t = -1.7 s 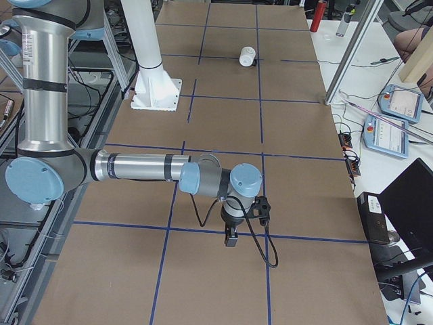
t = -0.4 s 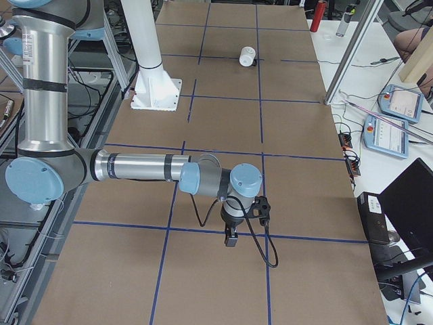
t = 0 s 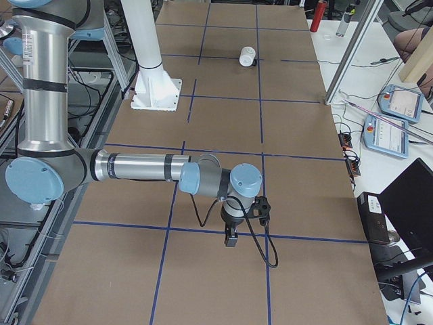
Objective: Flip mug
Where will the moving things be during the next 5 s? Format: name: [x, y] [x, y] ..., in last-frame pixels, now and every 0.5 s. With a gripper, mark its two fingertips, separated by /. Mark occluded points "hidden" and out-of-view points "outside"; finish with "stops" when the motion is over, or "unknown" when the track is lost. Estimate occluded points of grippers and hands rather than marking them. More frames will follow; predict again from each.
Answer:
robot's left gripper: outside [246, 5]/[247, 9] [250, 14]/[252, 16] [253, 24]/[256, 24] [254, 31]/[258, 28] [253, 41]/[257, 36] [250, 44]/[252, 41] [250, 44]/[250, 39] [253, 44]/[255, 37] [250, 49]/[251, 42] [248, 53]/[250, 46]

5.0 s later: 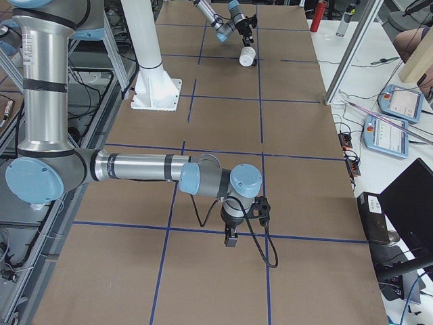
white mug with black handle: [248, 57] [248, 57] [247, 57] [248, 56] [255, 58] [262, 59] [259, 68] [254, 80] [250, 86] [248, 88] [246, 91]
robot's left gripper: [248, 53]/[250, 46] [246, 56]/[248, 50] [246, 57]/[247, 55] [247, 54]/[248, 53] [253, 49]/[253, 48] [261, 56]/[262, 55] [264, 71]/[264, 71] [256, 86]/[257, 86] [249, 92]/[250, 93] [247, 95]/[248, 95] [247, 96]/[247, 97]

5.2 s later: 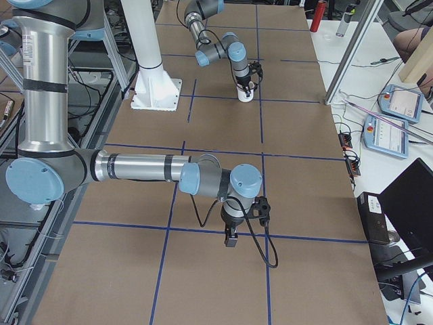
robot's left gripper: [246, 97]/[246, 98] [245, 98]/[246, 98] [245, 93]/[247, 100] [253, 75]/[257, 85] [262, 42]/[264, 50] [260, 6]/[259, 14] outside outside outside stops

